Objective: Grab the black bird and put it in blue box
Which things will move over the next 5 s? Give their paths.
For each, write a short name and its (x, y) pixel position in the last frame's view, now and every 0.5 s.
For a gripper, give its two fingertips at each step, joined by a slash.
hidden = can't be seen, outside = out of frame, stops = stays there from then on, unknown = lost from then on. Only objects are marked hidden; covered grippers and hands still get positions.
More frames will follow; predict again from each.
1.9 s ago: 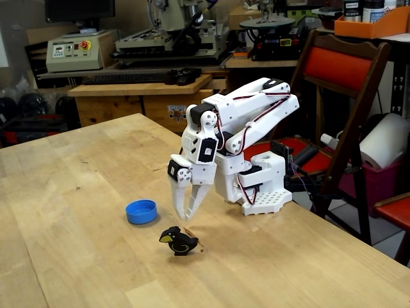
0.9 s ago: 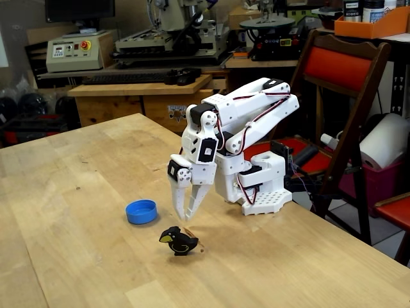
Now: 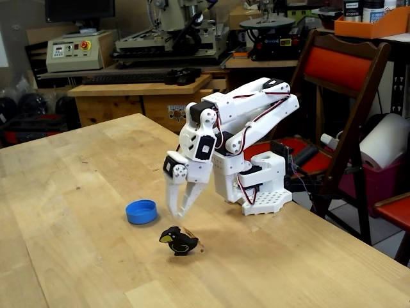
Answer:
white robot gripper: (174, 216)/(179, 218) (143, 187)/(148, 191) (125, 171)/(129, 175) (97, 164)/(102, 168) (129, 174)/(134, 177) (152, 173)/(157, 175) (169, 165)/(173, 166) (192, 167)/(194, 167) (193, 189)/(197, 187) (160, 198)/(180, 193) (160, 214)/(183, 204)

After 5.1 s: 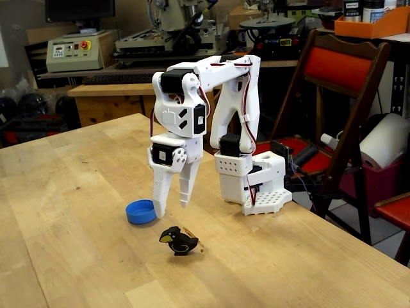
white robot gripper: (160, 218)/(183, 207) (158, 219)/(183, 207) (157, 228)/(186, 212) (169, 223)/(196, 206) (172, 225)/(199, 209) (170, 226)/(197, 211) (160, 225)/(197, 212) (158, 234)/(195, 219) (158, 239)/(195, 223) (160, 241)/(197, 223) (162, 243)/(199, 223)

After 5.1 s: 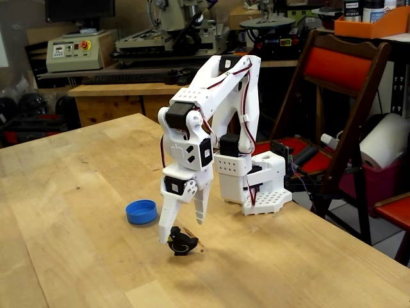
white robot gripper: (163, 243)/(200, 223) (163, 243)/(200, 223) (160, 244)/(198, 226) (158, 245)/(195, 229) (157, 247)/(194, 232) (149, 250)/(188, 239) (148, 250)/(187, 241) (148, 250)/(187, 240) (151, 250)/(189, 240) (132, 241)/(178, 232) (130, 240)/(177, 232)

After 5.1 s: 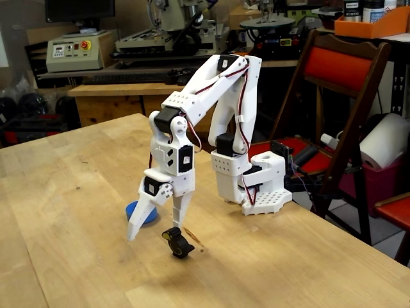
black toy bird: (178, 243) (178, 243) (178, 243) (178, 243) (179, 242) (181, 241) (176, 239) (149, 230) (128, 224) (112, 210) (100, 194)
white robot gripper: (130, 240)/(177, 232) (132, 241)/(177, 232) (140, 242)/(178, 232) (150, 246)/(181, 233) (162, 245)/(183, 234) (172, 241)/(183, 234) (167, 238)/(178, 232) (142, 228)/(152, 223) (120, 222)/(132, 219) (105, 206)/(119, 206) (94, 190)/(107, 191)

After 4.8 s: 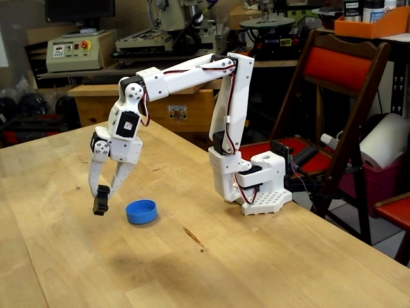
black toy bird: (101, 200) (98, 185) (112, 184) (126, 183) (129, 182) (133, 188) stops
white robot gripper: (95, 196)/(108, 196) (93, 181)/(105, 184) (106, 180)/(119, 182) (120, 179)/(133, 180) (123, 178)/(136, 180) (127, 184)/(140, 185) (127, 185)/(140, 186) stops

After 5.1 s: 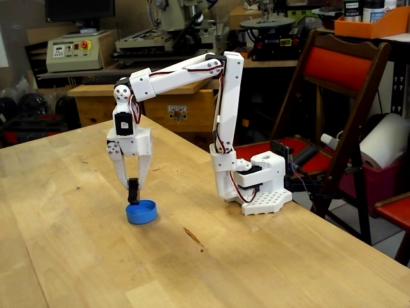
black toy bird: (133, 191) (139, 202) stops
white robot gripper: (127, 188)/(140, 189) (110, 189)/(140, 189) (99, 187)/(140, 189) (94, 179)/(139, 183) (121, 177)/(163, 180) (125, 148)/(157, 161) (160, 163)/(167, 166) (177, 190)/(184, 191) (160, 194)/(168, 196) (151, 197)/(158, 198) (151, 197)/(158, 198)

